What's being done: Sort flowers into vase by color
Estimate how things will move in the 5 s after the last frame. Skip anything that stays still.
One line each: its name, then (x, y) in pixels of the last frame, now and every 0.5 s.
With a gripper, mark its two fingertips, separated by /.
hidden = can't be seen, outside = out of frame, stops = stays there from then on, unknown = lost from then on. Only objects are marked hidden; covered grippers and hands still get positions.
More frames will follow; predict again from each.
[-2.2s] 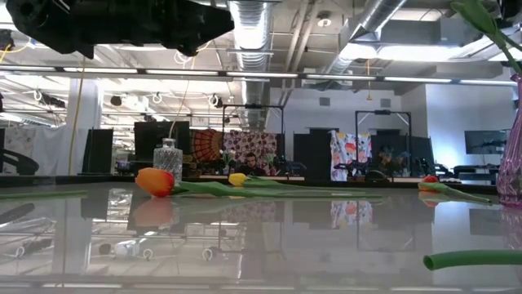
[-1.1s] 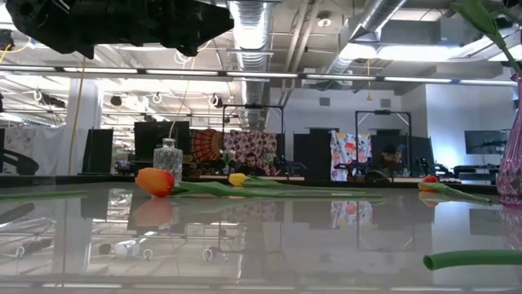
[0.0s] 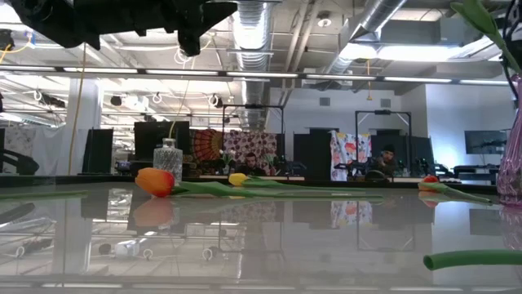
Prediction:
purple glass vase: (512, 152) (512, 152) (512, 152) (512, 152) (512, 152) (513, 157) (516, 167) (517, 173) stops
leafy green tulip stalks: (488, 27) (488, 27) (488, 27) (488, 27) (488, 27) (491, 25) (494, 19) stops
robot's left gripper: (237, 5)/outside (238, 5)/outside (238, 29)/(235, 15) (237, 42)/(233, 28) (235, 43)/(230, 28) (234, 42)/(230, 27) (234, 44)/(229, 29) (234, 43)/(229, 28) (232, 43)/(226, 28) (231, 47)/(225, 33) (230, 51)/(224, 38)

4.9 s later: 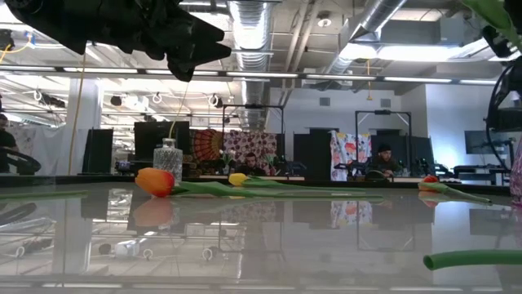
green tulip stem: (474, 259) (474, 259) (474, 259) (474, 259) (474, 259) (474, 259) (474, 259) (474, 259) (478, 262) (489, 269) (498, 275)
robot's left gripper: (230, 51)/(224, 38) (231, 51)/(226, 38) (241, 26)/(233, 8) (311, 78)/(307, 66) (302, 105)/(297, 98) (301, 108)/(294, 103) (300, 109)/(295, 101) (295, 110)/(288, 101) (292, 115)/(284, 107) stops

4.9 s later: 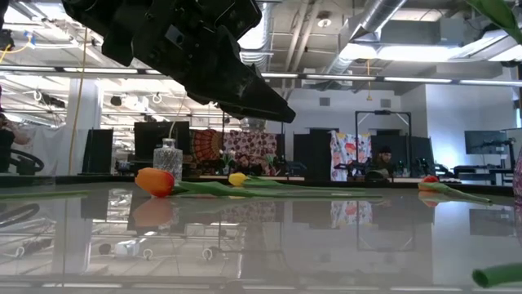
robot's left gripper: (291, 117)/(283, 109) (289, 120)/(281, 112) (288, 123)/(281, 116) (284, 129)/(277, 122) (286, 136)/(285, 133) (304, 111)/(306, 108) (309, 104)/(312, 99) (308, 106)/(310, 102) (306, 109)/(309, 106) (299, 124)/(302, 123) (294, 162)/(299, 163)

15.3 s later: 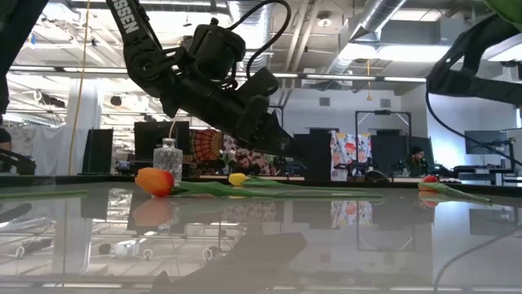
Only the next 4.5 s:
robot's left gripper: (302, 155)/(306, 154) (302, 154)/(306, 154) (304, 151)/(308, 150) (295, 169)/(301, 164) (333, 68)/(332, 40) outside outside outside outside (329, 76)/(329, 62)

